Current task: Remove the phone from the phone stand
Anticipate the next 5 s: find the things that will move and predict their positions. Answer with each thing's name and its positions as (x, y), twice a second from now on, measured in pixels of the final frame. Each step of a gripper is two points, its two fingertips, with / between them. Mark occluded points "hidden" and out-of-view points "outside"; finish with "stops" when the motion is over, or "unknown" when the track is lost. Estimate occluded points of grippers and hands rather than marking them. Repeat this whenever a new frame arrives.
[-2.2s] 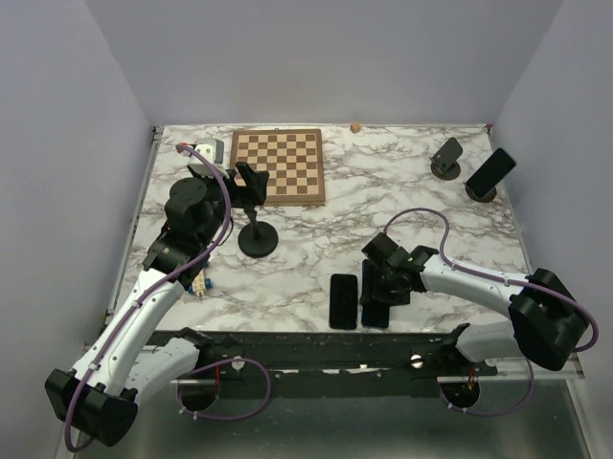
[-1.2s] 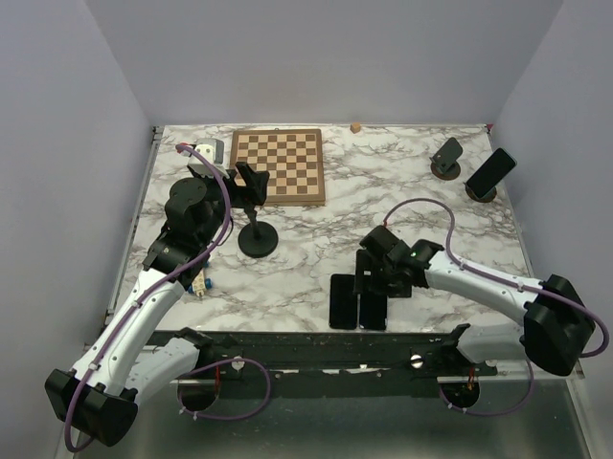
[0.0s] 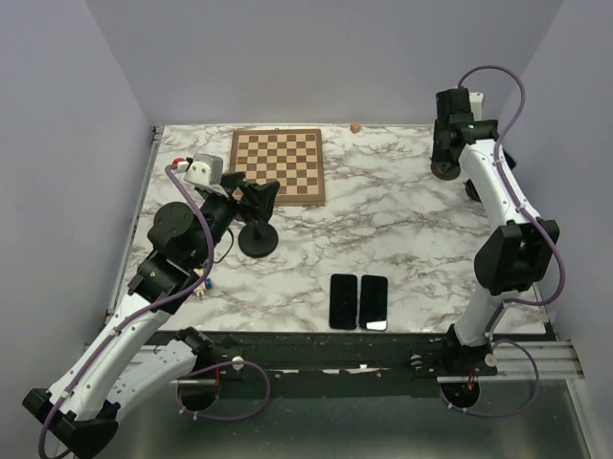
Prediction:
robot's right gripper: (452, 159)/(487, 161) (493, 157)/(526, 168) (498, 158)/(525, 174) (490, 162)/(515, 177) (491, 161)/(513, 173) (486, 167)/(507, 178) (485, 167)/(503, 177) (483, 168)/(500, 178) (488, 162)/(502, 171) (489, 162)/(500, 169) (493, 167)/(495, 168)

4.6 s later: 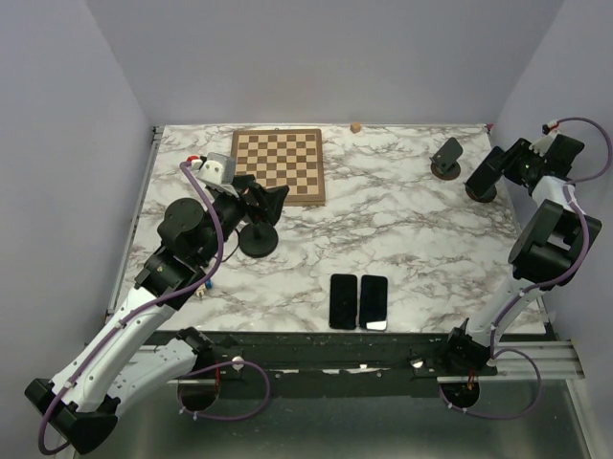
black smartphone with teal edge: (486, 171) (487, 172) (489, 170) (492, 166) (457, 177) (421, 212) (403, 255) (403, 286) (399, 303) stops
robot's right gripper: (490, 163)/(499, 169) (493, 167)/(495, 168) (496, 168)/(498, 169) (504, 161)/(507, 162) (462, 178)/(464, 179) (420, 203)/(423, 204) (403, 246)/(406, 246) (404, 273)/(407, 274) (398, 292)/(401, 292) (394, 291)/(397, 292) (394, 287)/(399, 288)

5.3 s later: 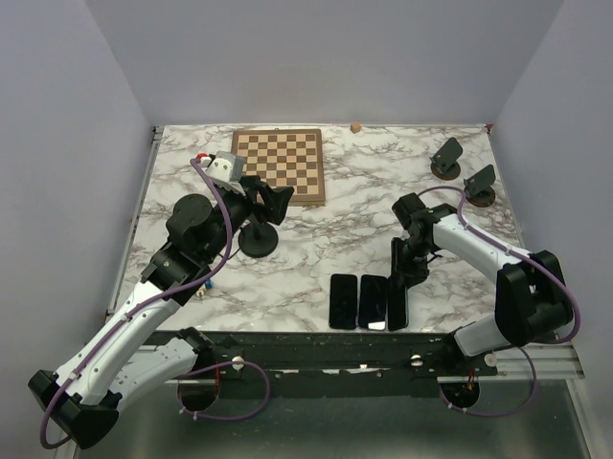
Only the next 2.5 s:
robot's left gripper: (261, 176)/(292, 187) (261, 176)/(292, 187) (261, 176)/(292, 187) (253, 173)/(286, 184) (221, 172)/(259, 181) (171, 177)/(214, 180)
robot's right gripper: (391, 285)/(405, 288) (388, 288)/(409, 292) (390, 278)/(413, 283) (389, 240)/(412, 245) (405, 201)/(436, 204) (472, 206)/(504, 206)

